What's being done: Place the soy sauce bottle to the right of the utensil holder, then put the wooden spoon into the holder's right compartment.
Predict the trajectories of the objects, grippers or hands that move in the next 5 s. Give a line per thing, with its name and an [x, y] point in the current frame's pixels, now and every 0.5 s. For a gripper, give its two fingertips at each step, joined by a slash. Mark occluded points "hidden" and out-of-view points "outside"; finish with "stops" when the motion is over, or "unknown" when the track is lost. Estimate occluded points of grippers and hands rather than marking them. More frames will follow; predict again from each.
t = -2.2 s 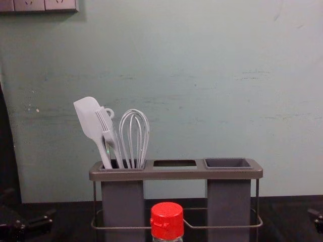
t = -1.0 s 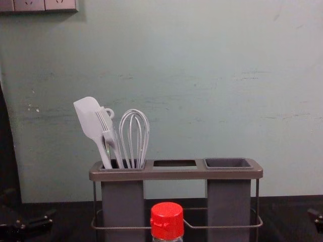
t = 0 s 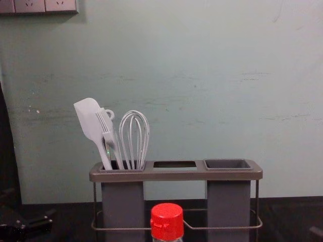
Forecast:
soy sauce bottle with red cap: [167, 225] [167, 225] [167, 225] [167, 225] [167, 225] [167, 224] [188, 215] [264, 202] [311, 206] [305, 203] [293, 199]
right gripper: [312, 232]/[322, 210] [252, 237]/[285, 217] [193, 241]/[246, 223] [148, 238]/[206, 212] [134, 232]/[184, 205] [137, 224]/[173, 203] [163, 197]/[189, 183] [242, 162]/[265, 151] [299, 166]/[316, 157] [293, 160]/[309, 152] [278, 152]/[295, 146]

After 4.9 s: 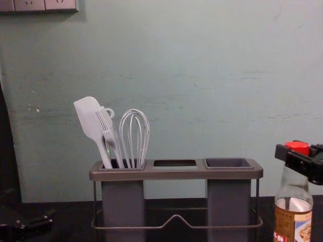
soy sauce bottle with red cap: [294, 199] [290, 200] [289, 199] [287, 201] [282, 204] stops
right gripper: [279, 152]/[296, 146] [275, 154]/[293, 149] [277, 153]/[295, 148] [276, 157]/[294, 152] [272, 160]/[295, 154] [253, 173]/[284, 163] [232, 190]/[269, 173] [211, 206]/[255, 184] [201, 226]/[242, 206] [195, 241]/[233, 229] [197, 241]/[235, 238]

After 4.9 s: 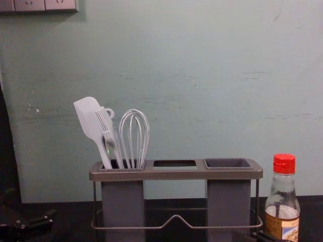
wooden spoon: hidden hidden hidden hidden hidden hidden hidden hidden [228, 226] [244, 195] [265, 168]
right gripper: [197, 241]/[235, 238] outside outside outside outside outside outside outside [194, 241]/[239, 216] [201, 191]/[250, 163] [217, 149]/[271, 123]

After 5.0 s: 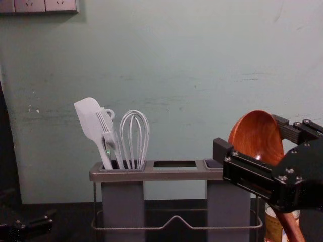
wooden spoon: [265, 168] [266, 169] [255, 134] [244, 98] [233, 71] [224, 78] [215, 85] [216, 109] [217, 134] [217, 157] [213, 164]
right gripper: [217, 149]/[271, 123] [217, 150]/[271, 124] [209, 103]/[260, 82] [200, 55]/[249, 40] [193, 20]/[239, 9] [188, 30]/[230, 19] [183, 40]/[221, 30] [187, 66]/[224, 56] [190, 92]/[227, 82] [192, 104]/[230, 94] [195, 55]/[238, 47]

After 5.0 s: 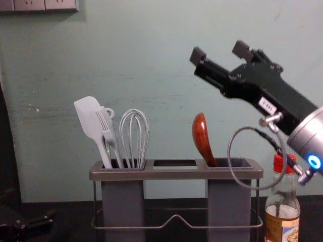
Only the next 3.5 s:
right gripper: [195, 55]/[238, 47] [222, 29]/[265, 21] [278, 77]/[297, 70] outside [318, 183]/[322, 169] [314, 187]/[322, 173] stops

